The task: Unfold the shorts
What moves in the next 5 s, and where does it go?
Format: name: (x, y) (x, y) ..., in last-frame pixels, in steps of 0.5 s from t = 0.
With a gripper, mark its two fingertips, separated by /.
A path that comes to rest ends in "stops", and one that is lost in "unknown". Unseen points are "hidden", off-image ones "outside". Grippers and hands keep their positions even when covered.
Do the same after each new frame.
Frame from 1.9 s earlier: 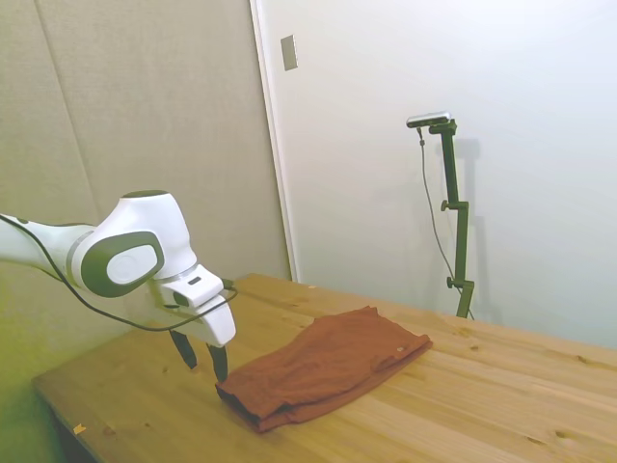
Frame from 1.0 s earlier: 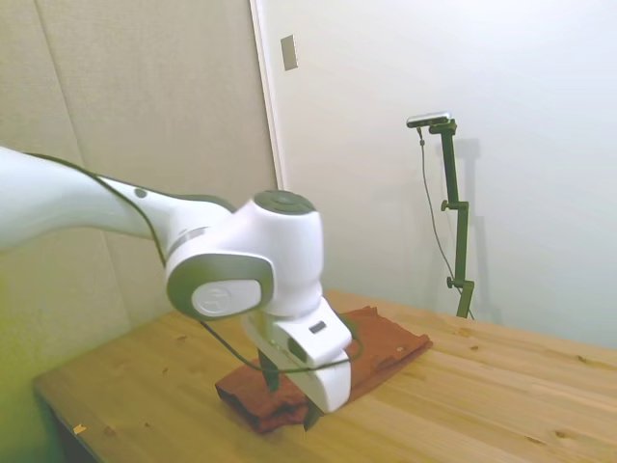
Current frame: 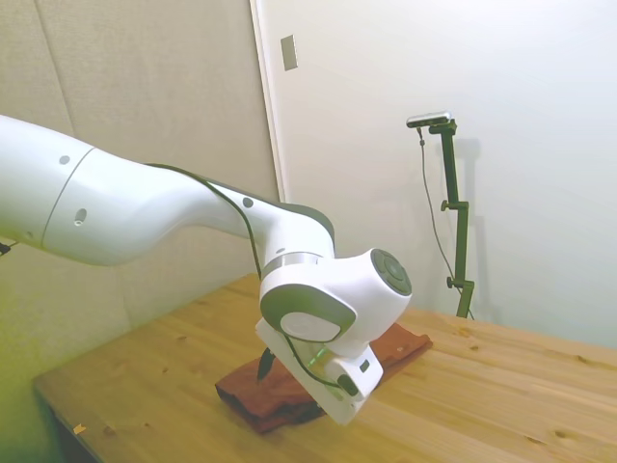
rust-brown shorts: (324, 367) (324, 367) (324, 367) (324, 367) (324, 367) (322, 367) (319, 367) (315, 366) (309, 365) (311, 365) (315, 367)
gripper: (294, 418)/(263, 381) (283, 417)/(252, 382) (281, 420)/(250, 385) (281, 422)/(253, 390) (277, 417)/(266, 404) (273, 409)/(273, 409) (259, 363)/(259, 363) (236, 331)/(236, 331) (218, 322)/(218, 322) (221, 323)/(213, 317) (271, 313)/(248, 300)

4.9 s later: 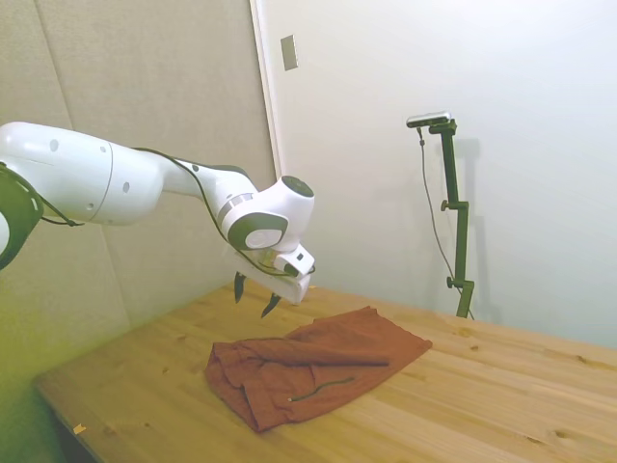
gripper: (254, 316)/(235, 304) (352, 327)/(324, 311) (383, 354)/(361, 338) (396, 365)/(378, 346) (394, 367)/(377, 349) (385, 364)/(376, 355) (382, 362)/(380, 360) (363, 321)/(363, 321) (323, 278)/(323, 278) (305, 267)/(305, 267) (305, 269)/(305, 269)

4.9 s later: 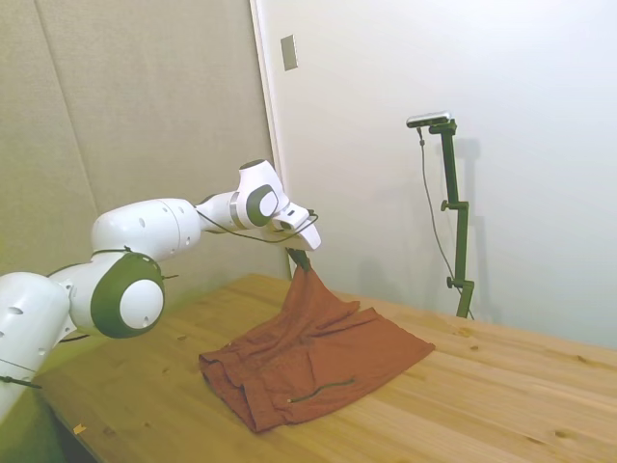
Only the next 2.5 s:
gripper: (307, 268)/(307, 268) (302, 267)/(302, 267) (311, 264)/(304, 262) (322, 257)/(303, 254) (306, 266)/(282, 262) (279, 287)/(254, 281)

